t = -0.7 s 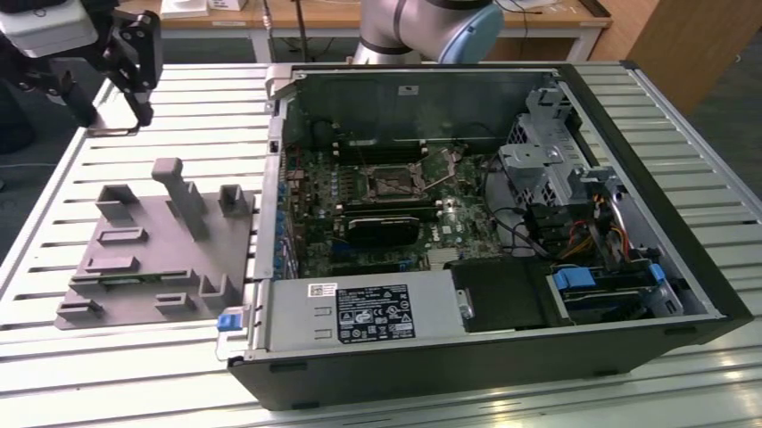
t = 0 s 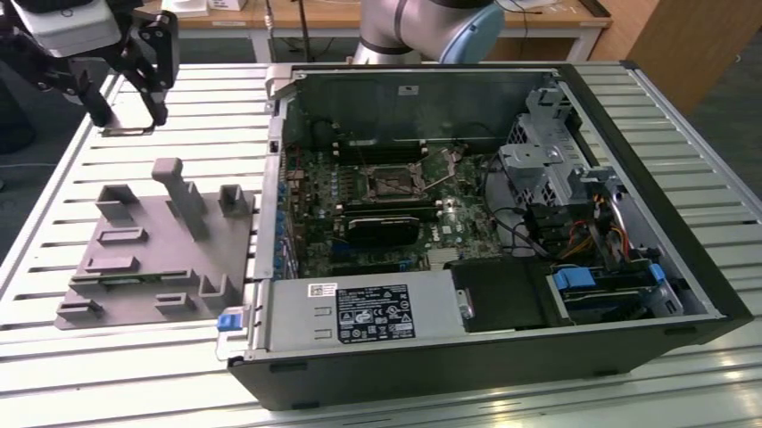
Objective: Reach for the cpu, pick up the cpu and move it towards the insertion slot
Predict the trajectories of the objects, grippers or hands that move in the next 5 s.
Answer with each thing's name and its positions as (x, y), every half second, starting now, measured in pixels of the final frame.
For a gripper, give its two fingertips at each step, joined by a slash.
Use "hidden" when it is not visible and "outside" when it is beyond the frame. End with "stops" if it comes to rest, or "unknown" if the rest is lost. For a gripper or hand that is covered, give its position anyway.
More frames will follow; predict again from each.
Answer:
square CPU chip: (130, 119) (140, 118) (151, 118) (163, 118) (176, 117) (188, 117) (200, 117) (211, 116) (221, 115) (232, 114) (243, 114)
gripper: (172, 128)/(120, 128) (182, 128)/(131, 128) (193, 127)/(143, 128) (205, 127)/(155, 127) (217, 127)/(168, 127) (229, 127)/(180, 127) (242, 127)/(193, 127) (253, 127)/(205, 127) (264, 126)/(216, 127) (274, 126)/(227, 126) (285, 126)/(238, 126)

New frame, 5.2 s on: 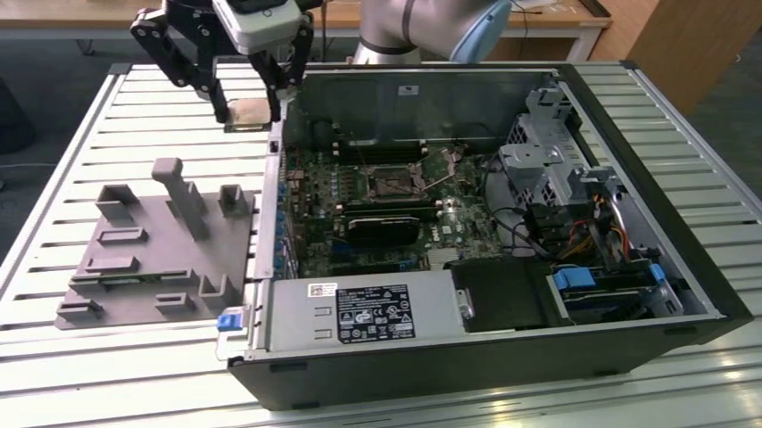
square CPU chip: (248, 114) (260, 113) (272, 112) (282, 111) (293, 109) (309, 106) (324, 103) (338, 100) (352, 97) (367, 94) (381, 91)
gripper: (290, 126)/(243, 126) (302, 126)/(256, 126) (314, 126)/(267, 126) (324, 125)/(278, 125) (334, 121)/(288, 121) (347, 119)/(302, 119) (363, 116)/(320, 116) (377, 112)/(335, 112) (390, 108)/(348, 108) (404, 106)/(362, 105) (417, 103)/(376, 103)

